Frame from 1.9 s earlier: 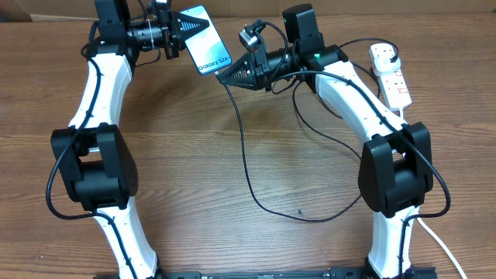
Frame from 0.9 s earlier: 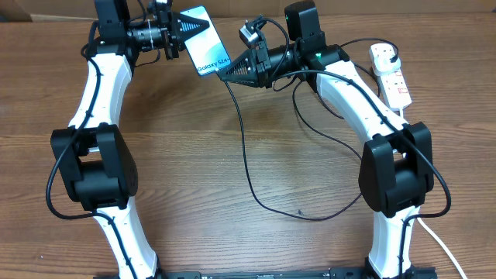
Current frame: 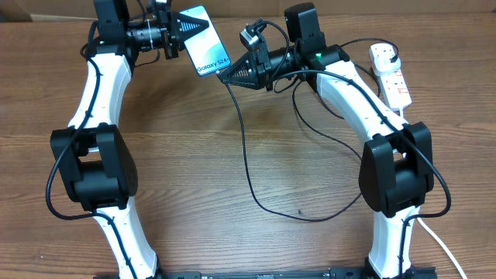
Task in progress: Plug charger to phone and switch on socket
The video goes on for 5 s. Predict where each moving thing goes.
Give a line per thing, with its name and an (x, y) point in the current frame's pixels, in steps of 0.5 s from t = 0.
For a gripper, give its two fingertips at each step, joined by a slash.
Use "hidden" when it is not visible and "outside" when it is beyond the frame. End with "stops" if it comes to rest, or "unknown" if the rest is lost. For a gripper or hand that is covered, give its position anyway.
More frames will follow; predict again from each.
black charger cable plug: (221, 77) (221, 77) (221, 77) (221, 76) (222, 77) (222, 77) (223, 77) (223, 77) (233, 88) (246, 104) (241, 117)
robot's right gripper: (223, 80)/(223, 80) (223, 80)/(223, 80) (223, 80)/(223, 80) (223, 80)/(223, 80) (223, 80)/(223, 80) (224, 79)/(224, 79) (224, 78)/(224, 78) (224, 79)/(224, 79) (236, 91)/(236, 91) (239, 107)/(239, 107) (239, 122)/(248, 122)

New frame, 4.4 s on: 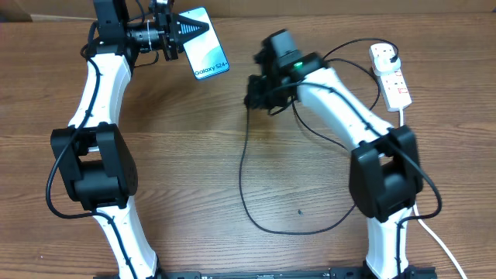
Galaxy S24+ phone: (204, 43) (204, 43) (204, 43) (204, 43) (204, 44) (203, 45) (203, 46) (202, 47) (206, 48) (211, 49) (213, 50)
black charger cable plug: (247, 102) (242, 114) (240, 121) (240, 124) (240, 123) (236, 113) (233, 104) (226, 103) (220, 100) (220, 97) (221, 94)
robot's left gripper: (207, 28)/(207, 28) (207, 28)/(207, 28) (207, 28)/(207, 28) (207, 28)/(207, 28) (207, 29)/(207, 28) (208, 29)/(208, 29) (208, 30)/(208, 30) (208, 31)/(208, 31) (210, 31)/(210, 31) (222, 34)/(222, 34) (222, 34)/(222, 34)
robot's right gripper: (247, 103)/(247, 103) (240, 122)/(247, 122) (240, 127)/(250, 127) (237, 132)/(245, 132) (236, 130)/(236, 130) (237, 122)/(237, 122) (234, 114)/(234, 114) (226, 121)/(226, 121) (222, 112)/(222, 112) stops

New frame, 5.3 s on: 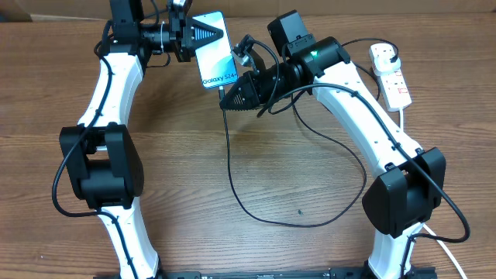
black charger cable plug: (222, 93) (224, 92) (224, 91) (223, 91) (222, 90) (221, 89) (221, 89) (222, 88) (226, 88) stops
robot's right gripper: (223, 106)/(223, 106) (226, 105)/(226, 105) (226, 104)/(226, 104) (225, 105)/(225, 105) (224, 106)/(224, 106) (222, 103)/(222, 103) (224, 102)/(224, 102) (223, 101)/(223, 101) (226, 99)/(226, 99) (233, 90)/(233, 90) (229, 94)/(229, 94)

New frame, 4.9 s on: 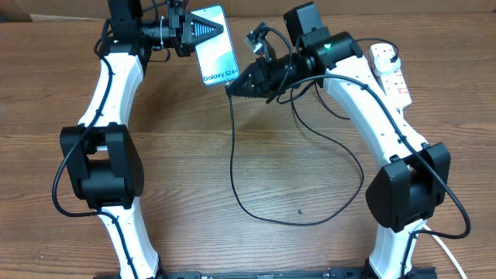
Galaxy S24+ phone: (215, 46) (214, 47) (211, 45) (210, 45) (209, 45) (209, 45) (209, 45) (204, 44) (183, 39) stops
black charger cable plug: (228, 88) (226, 90) (221, 93) (217, 93) (216, 92) (219, 87) (219, 91) (215, 109) stops
robot's left gripper: (222, 29)/(222, 29) (222, 29)/(222, 29) (218, 29)/(218, 29) (216, 28)/(216, 28) (216, 28)/(216, 28) (216, 28)/(216, 28) (216, 28)/(216, 28) (213, 27)/(213, 27) (184, 22)/(184, 22) stops
robot's right gripper: (230, 93)/(230, 93) (229, 94)/(229, 94) (223, 99)/(223, 99) (220, 98)/(220, 98) (219, 97)/(219, 97) (221, 93)/(221, 93) (223, 89)/(223, 89) (230, 96)/(231, 96) (222, 105)/(237, 103) (218, 108)/(230, 104) (214, 106)/(225, 102)

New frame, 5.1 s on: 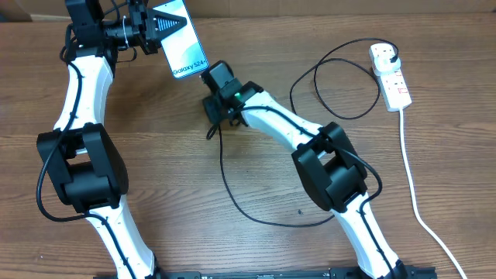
black charger cable plug: (216, 110) (221, 115) (247, 115) (239, 115) (235, 120) (233, 119) (230, 118) (227, 119) (223, 121) (219, 123) (212, 95)
robot's right gripper: (211, 110)/(222, 106) (221, 119)/(221, 119) (248, 120)/(248, 120) (236, 122)/(241, 121) (235, 129)/(235, 129) (225, 98)/(225, 98) (233, 94)/(245, 93) (225, 120)/(237, 116) (233, 120)/(234, 119) (224, 132)/(224, 132) (215, 94)/(215, 94)

